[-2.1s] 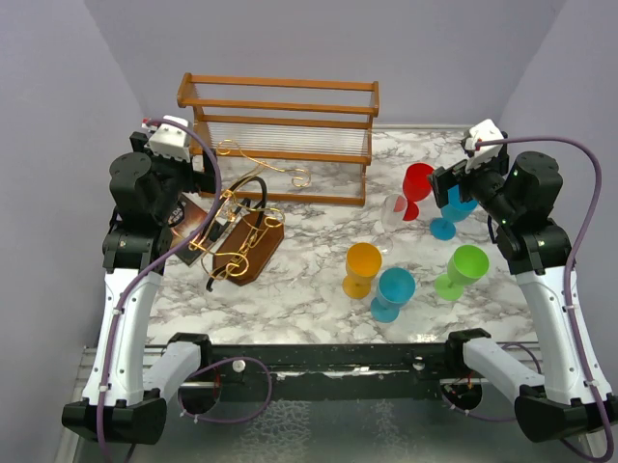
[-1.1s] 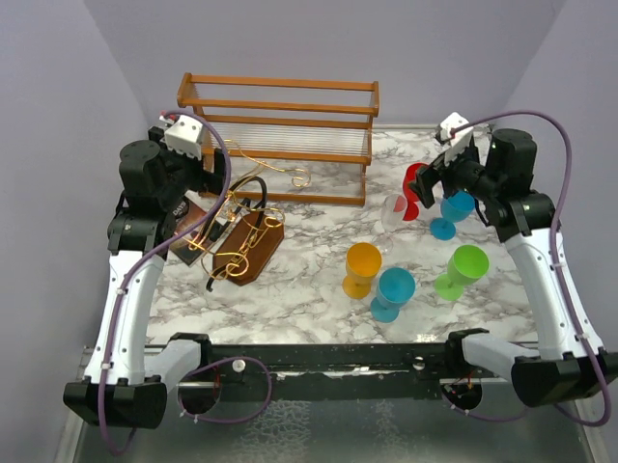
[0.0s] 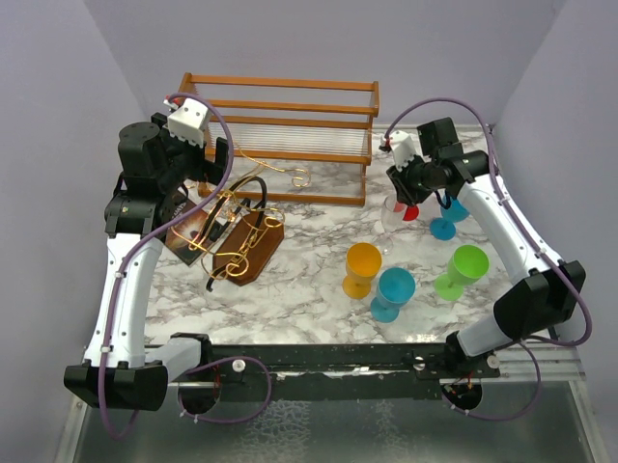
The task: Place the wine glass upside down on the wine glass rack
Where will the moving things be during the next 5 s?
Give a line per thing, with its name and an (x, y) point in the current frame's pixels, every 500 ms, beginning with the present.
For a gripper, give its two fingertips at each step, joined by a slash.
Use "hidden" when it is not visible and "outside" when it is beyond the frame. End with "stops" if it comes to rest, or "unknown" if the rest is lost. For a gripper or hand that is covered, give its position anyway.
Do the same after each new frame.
clear wine glass: (390, 220) (384, 200) (371, 156) (356, 117) (344, 121) (342, 125) (323, 123) (254, 107) (197, 103) (185, 123) (185, 150)
robot's left gripper: (190, 139)/(229, 155) (189, 136)/(229, 154) (207, 125)/(244, 141) (267, 130)/(290, 137) (282, 127)/(291, 129) (287, 129)/(290, 130) (278, 127)/(280, 127) (192, 95)/(194, 96) (132, 82)/(135, 83) (131, 86)/(133, 88) (173, 110)/(174, 112)
robot's right gripper: (398, 200)/(403, 195) (395, 187)/(396, 185) (398, 129)/(400, 127) (386, 100)/(387, 98) (376, 104)/(377, 103) (373, 108)/(375, 106) (369, 117)/(382, 100) (394, 118)/(429, 83) (385, 166)/(409, 132) stops

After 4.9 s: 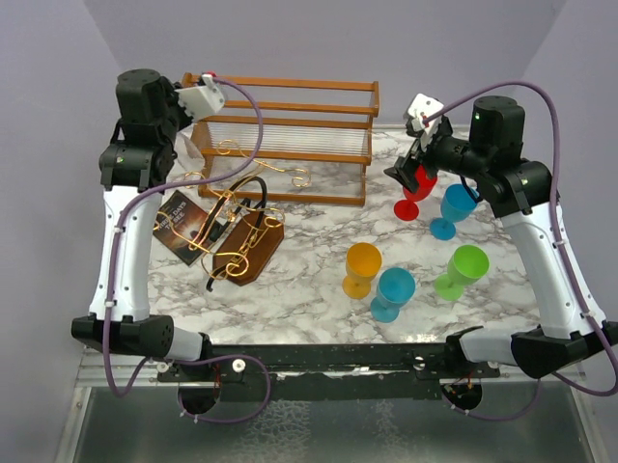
clear wine glass: (182, 146) (196, 164) (210, 180) (222, 189) (229, 191) (230, 186) (224, 179) (222, 175) stops
robot's left gripper: (150, 100)/(152, 102) (196, 123)/(197, 125) (218, 133)/(218, 135) (236, 142)/(236, 144) (240, 145)/(239, 147) (234, 141)/(234, 143) (223, 142)/(223, 144) (219, 144)/(219, 146) (221, 150)/(221, 152) (222, 154)/(222, 158) (221, 155)/(222, 161)
robot's right gripper: (385, 169)/(406, 132) (384, 176)/(404, 139) (385, 179)/(405, 142) (384, 183)/(404, 146) (385, 184)/(405, 148) (385, 185)/(405, 149) (385, 185)/(405, 149) (385, 185)/(404, 149) (383, 187)/(402, 152) (383, 189)/(402, 154) (383, 192)/(402, 158)

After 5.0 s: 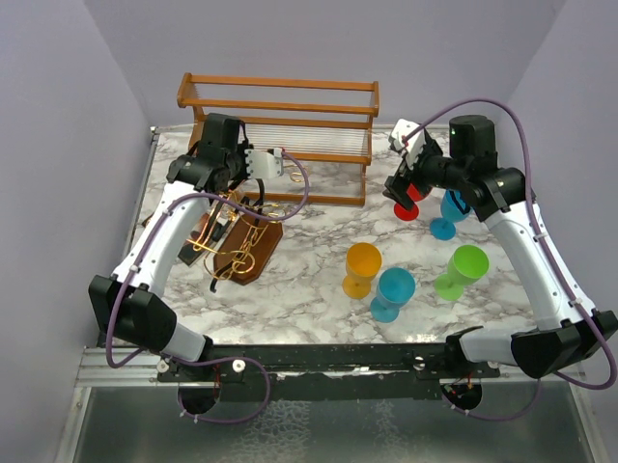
red wine glass: (415, 190) (415, 190) (415, 190) (415, 190) (415, 190) (415, 190) (417, 183) (423, 154) (420, 120) (378, 116) (361, 117)
robot's left gripper: (221, 155)/(222, 160) (223, 148)/(225, 160) (225, 123)/(236, 147) (221, 99)/(255, 127) (224, 102)/(259, 127) (228, 104)/(262, 129) (228, 104)/(263, 129) (228, 101)/(264, 125) (249, 100)/(285, 117) (294, 109)/(316, 112) (311, 123)/(318, 122)
robot's right gripper: (384, 192)/(402, 157) (385, 191)/(404, 157) (401, 174)/(428, 147) (426, 166)/(457, 151) (429, 174)/(447, 166) (429, 171)/(437, 168) (427, 175)/(429, 174) (434, 153)/(435, 153) (438, 103)/(439, 102) (392, 97)/(393, 95) (379, 98)/(380, 97)

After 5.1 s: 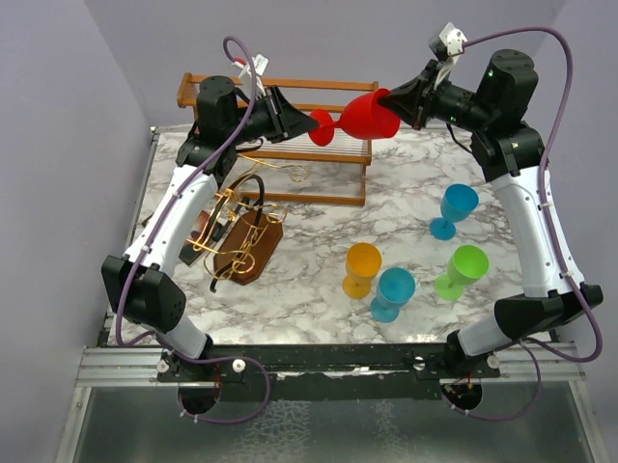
red wine glass: (359, 118) (342, 123) (215, 69) (126, 118) (139, 176) (171, 198) (181, 211) (191, 207) (191, 209) (189, 213) (188, 214)
robot's left gripper: (314, 123)/(317, 122) (301, 117)/(302, 117) (167, 61)/(168, 61) (84, 99)/(85, 100) (131, 149)/(131, 150) (168, 161)/(168, 162) (186, 176)/(186, 177) (200, 170)/(200, 171) (199, 172)/(199, 173) (190, 176)/(190, 177) (192, 178)/(192, 179)
robot's right gripper: (379, 98)/(380, 97) (373, 112)/(390, 90) (385, 133)/(411, 102) (386, 141)/(411, 109) (386, 149)/(410, 118) (385, 150)/(409, 118) stops

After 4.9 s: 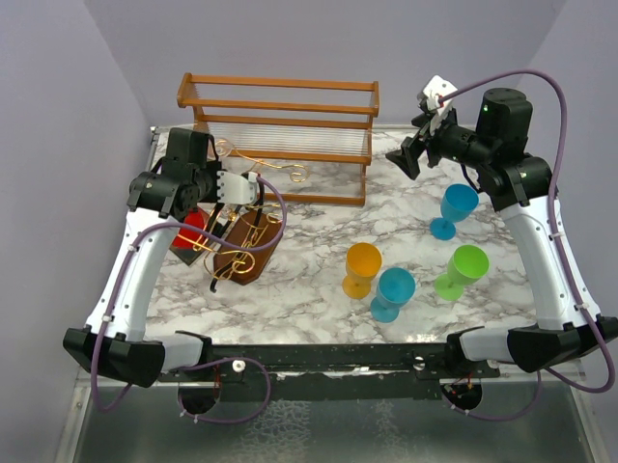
red wine glass: (187, 216) (193, 207) (197, 201) (199, 197) stops
blue wine glass: (455, 210) (455, 210) (455, 210) (455, 210) (455, 210) (455, 210) (455, 210) (436, 179) (414, 142) (391, 106) (383, 110)
robot's left gripper: (191, 177)/(191, 178) (195, 180)/(195, 185) (195, 186)/(194, 193) (197, 180)/(196, 194) (211, 135)/(229, 167) (214, 112)/(247, 139) (217, 110)/(249, 136) (209, 104)/(247, 129) (236, 96)/(272, 110) (293, 106)/(312, 107) (324, 119)/(333, 119)
robot's right gripper: (387, 154)/(411, 122) (386, 159)/(410, 127) (386, 159)/(410, 127) (388, 163)/(412, 131) (434, 173)/(466, 157) (457, 190)/(480, 184) (472, 197)/(483, 195) (465, 182)/(467, 182) (477, 87)/(479, 86) (416, 89)/(417, 87) (396, 100)/(398, 98)

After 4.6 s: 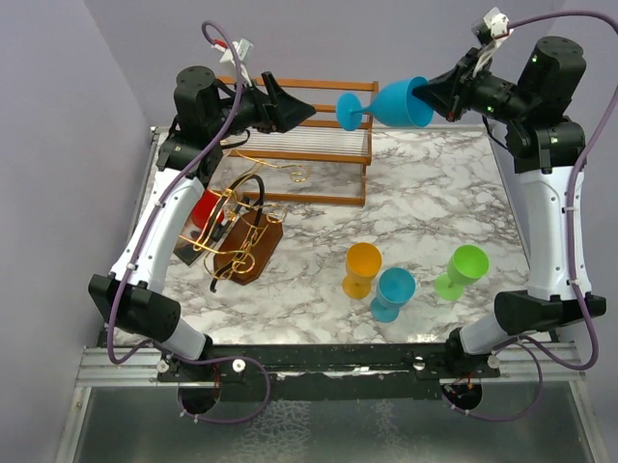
blue wine glass: (390, 105) (382, 111) (374, 118) (363, 124) (329, 122) (328, 168) (312, 201) (299, 206) (286, 203) (286, 193) (290, 192)
robot's left gripper: (295, 107)/(313, 108) (325, 120)/(333, 119) (332, 123)/(334, 123) (324, 121)/(324, 121) (284, 95)/(285, 95) (305, 126)/(306, 127) (308, 164)/(308, 165) (295, 171)/(295, 172) (283, 170)/(283, 170) (283, 162)/(283, 162) (288, 161)/(288, 162)
robot's right gripper: (414, 89)/(415, 88) (396, 100)/(397, 99) (397, 100)/(398, 99) (392, 113)/(406, 99) (420, 107)/(456, 81) (422, 117)/(457, 92) (419, 124)/(453, 99) stops

